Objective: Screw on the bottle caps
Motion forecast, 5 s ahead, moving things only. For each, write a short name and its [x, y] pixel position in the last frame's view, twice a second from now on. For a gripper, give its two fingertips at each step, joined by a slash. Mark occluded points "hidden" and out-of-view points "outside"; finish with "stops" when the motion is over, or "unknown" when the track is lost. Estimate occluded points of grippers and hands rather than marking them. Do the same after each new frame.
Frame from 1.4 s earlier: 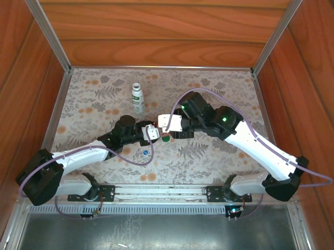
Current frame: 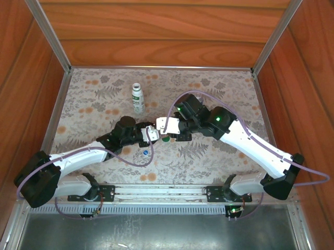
robot's left gripper: [159, 126]/[161, 136] [156, 117]/[159, 127] [156, 117]/[158, 127] [154, 120]/[156, 130] [154, 119]/[156, 129] [152, 119]/[154, 129] [153, 120]/[155, 129] [153, 120]/[155, 130] [154, 119]/[156, 128] stops
robot's right gripper: [168, 134]/[168, 127] [164, 124]/[169, 120] [164, 123]/[174, 117] [171, 134]/[173, 116] [168, 132]/[167, 119] [166, 130]/[166, 124] [165, 135]/[164, 124] [164, 133]/[164, 125] [165, 130]/[165, 124] [162, 126]/[166, 122] [163, 133]/[169, 123]

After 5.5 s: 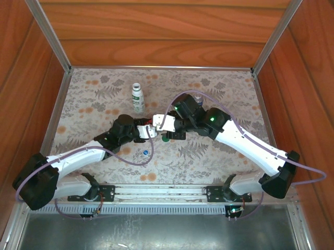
red bottle: [151, 124] [151, 124] [152, 116] [155, 115] [153, 119] [153, 119] [152, 118] [153, 119] stops
robot's left gripper: [151, 120]/[154, 129] [151, 119]/[154, 129] [150, 112]/[153, 122] [153, 111]/[156, 120] [153, 115]/[155, 125] [153, 115]/[155, 125] [152, 116]/[155, 125] [151, 115]/[154, 124] [153, 116]/[156, 125] stops
robot's right gripper: [162, 135]/[163, 122] [162, 130]/[162, 124] [159, 121]/[163, 117] [163, 120]/[171, 117] [165, 127]/[169, 114] [161, 126]/[162, 118] [160, 124]/[162, 118] [159, 121]/[163, 118] [162, 129]/[165, 117] [160, 128]/[162, 117] [162, 126]/[163, 120]

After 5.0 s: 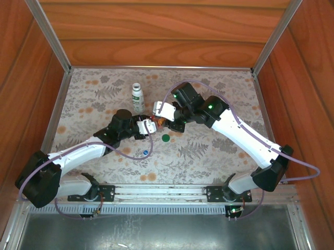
red bottle: [153, 121] [154, 120] [155, 117] [156, 113] [157, 113] [159, 120] [160, 122] [163, 120] [166, 117] [180, 109] [202, 118]
orange cap: [161, 122] [163, 121] [161, 112] [157, 98] [156, 95] [158, 102] [159, 105] [162, 103] [166, 100] [171, 89] hidden
robot's left gripper: [153, 117]/[155, 127] [152, 115]/[154, 124] [151, 112]/[155, 121] [160, 107]/[163, 115] [161, 109]/[163, 118] [164, 116]/[164, 125] [164, 117]/[164, 127] [163, 114]/[164, 129] [155, 109]/[160, 129] [144, 107]/[155, 124] [153, 105]/[163, 121]
robot's right gripper: [162, 126]/[163, 120] [161, 120]/[166, 117] [163, 121]/[172, 113] [157, 120]/[166, 108] [156, 115]/[165, 104] [156, 117]/[159, 104] [157, 121]/[157, 107] [156, 120]/[157, 110] [162, 117]/[165, 108] [174, 97]/[181, 91] [197, 110]/[207, 107]

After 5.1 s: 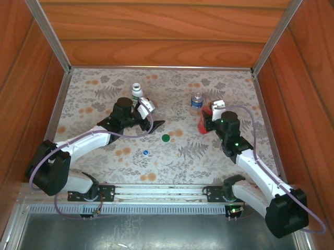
red bottle: [206, 119] [210, 111] [214, 102] [219, 94] stops
white bottle: [138, 98] [138, 98] [138, 98] [138, 98] [138, 98] [138, 98] [138, 98] [138, 98] [139, 99] [143, 102] [149, 116]
robot's left gripper: [155, 105]/[164, 121] [155, 105]/[164, 122] [152, 105]/[162, 122] [149, 106]/[159, 123] [132, 108]/[145, 121] [123, 99]/[138, 109] [128, 86]/[141, 97] [134, 87]/[143, 96] [137, 90]/[143, 96] [142, 93]/[147, 100] [151, 115]/[156, 124]
robot's right gripper: [203, 111]/[213, 109] [223, 95]/[232, 95] [219, 84]/[228, 84] [216, 84]/[230, 83] [214, 91]/[230, 88] [180, 110]/[191, 99] [173, 113]/[182, 102] [173, 113]/[183, 102] [174, 114]/[186, 102] [176, 113]/[188, 104] [177, 120]/[190, 112]

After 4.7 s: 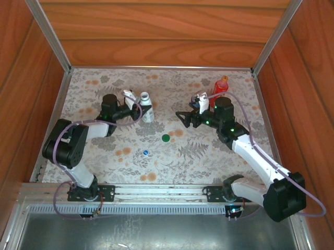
white bottle: [147, 107] [150, 121] [153, 130] [153, 129] [152, 130] [151, 132] [150, 133] [148, 135] stops
robot's left gripper: [146, 99]/[151, 106] [154, 120]/[157, 129] [153, 122]/[158, 134] [152, 123]/[157, 134] [153, 123]/[158, 133] [155, 122]/[160, 133] [154, 124]/[158, 133] [149, 129]/[154, 138] stops
robot's right gripper: [176, 114]/[188, 105] [175, 126]/[188, 117] [171, 130]/[185, 121] [172, 133]/[185, 125] [171, 134]/[184, 126] [170, 135]/[183, 127] [169, 138]/[182, 130] [165, 142]/[177, 134] [161, 141]/[171, 134] stops

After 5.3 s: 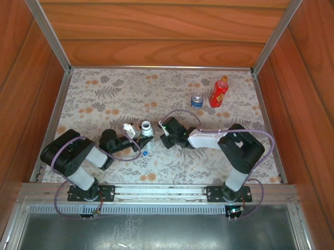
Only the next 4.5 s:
robot's right gripper: [162, 140]/[169, 135] [161, 133]/[169, 129] [161, 140]/[170, 135] [162, 140]/[169, 136] [163, 140]/[169, 136] [163, 135]/[169, 132] [162, 126]/[169, 122] [159, 119]/[166, 114] [148, 122]/[155, 116] [145, 126]/[152, 119]

